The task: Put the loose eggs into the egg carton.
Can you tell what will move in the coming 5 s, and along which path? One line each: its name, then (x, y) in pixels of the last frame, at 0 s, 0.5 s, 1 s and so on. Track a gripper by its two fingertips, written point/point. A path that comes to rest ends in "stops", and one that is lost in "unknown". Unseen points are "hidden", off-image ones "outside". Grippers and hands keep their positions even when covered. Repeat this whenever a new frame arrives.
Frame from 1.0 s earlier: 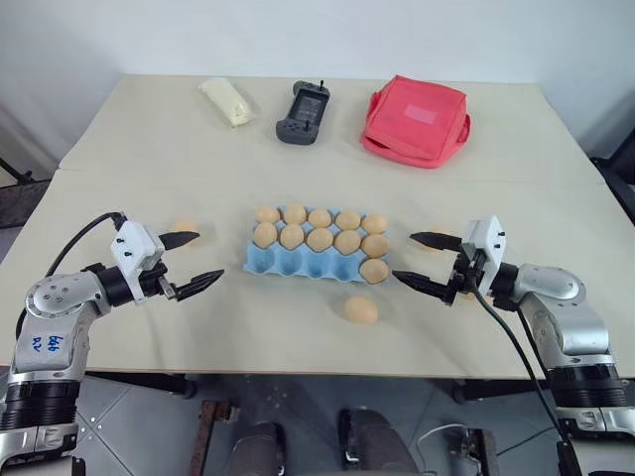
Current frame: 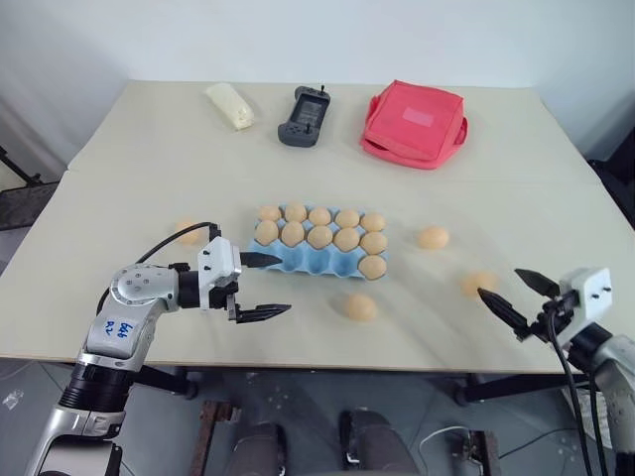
brown egg: (480, 285) (477, 281) (426, 262) (353, 255) (350, 260) stops
brown egg: (433, 238) (439, 239) (437, 239) (442, 240) (440, 240) (435, 238) (435, 237) (405, 234) (329, 251) (324, 257) (322, 256)
left gripper: (283, 261)/(292, 306) (267, 256)/(279, 300) (243, 254)/(260, 296) (223, 253)/(243, 291) (243, 244)/(262, 282) (246, 244)/(266, 283) (236, 244)/(257, 282) (226, 245)/(249, 282) (224, 246)/(248, 282) (233, 242)/(255, 279) (261, 260)/(275, 300)
right gripper: (514, 270)/(477, 289) (469, 261)/(444, 279) (407, 245)/(392, 267) (366, 234)/(348, 262) (470, 231)/(438, 258) (482, 250)/(451, 269) (444, 234)/(425, 250) (395, 219)/(382, 238) (325, 226)/(308, 258) (407, 239)/(388, 274) (472, 276)/(453, 307)

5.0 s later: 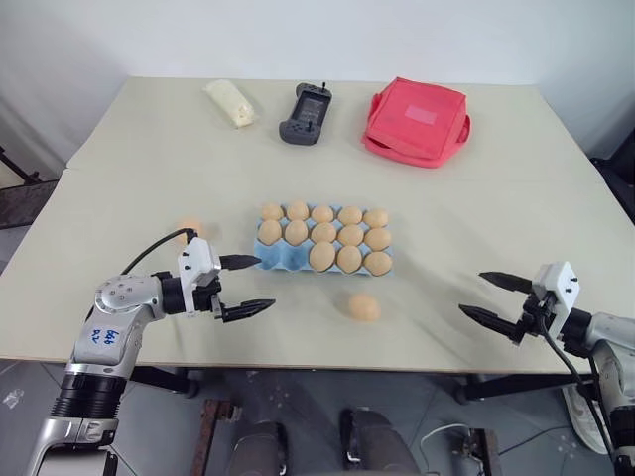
brown egg: (363, 307) (366, 308) (365, 308) (328, 257) (298, 255) (296, 258) (298, 257) (297, 257) (301, 256) stops
brown egg: (189, 231) (190, 230) (189, 230) (184, 233) (183, 233) (187, 231) (192, 230) (194, 231) (207, 230) (216, 232) (276, 245)
left gripper: (262, 260)/(276, 300) (245, 259)/(260, 299) (232, 262)/(250, 301) (214, 258)/(238, 294) (206, 258)/(233, 290) (176, 253)/(208, 280) (142, 249)/(181, 268) (158, 220)/(197, 234) (200, 210)/(233, 221) (229, 210)/(248, 223) (293, 223)/(308, 247)
right gripper: (478, 275)/(458, 305) (384, 291)/(381, 335) (344, 290)/(337, 323) (303, 243)/(298, 269) (272, 227)/(263, 264) (314, 228)/(304, 273) (373, 240)/(364, 284) (400, 246)/(390, 287) (395, 248)/(383, 290) (393, 248)/(379, 290) (386, 248)/(372, 289)

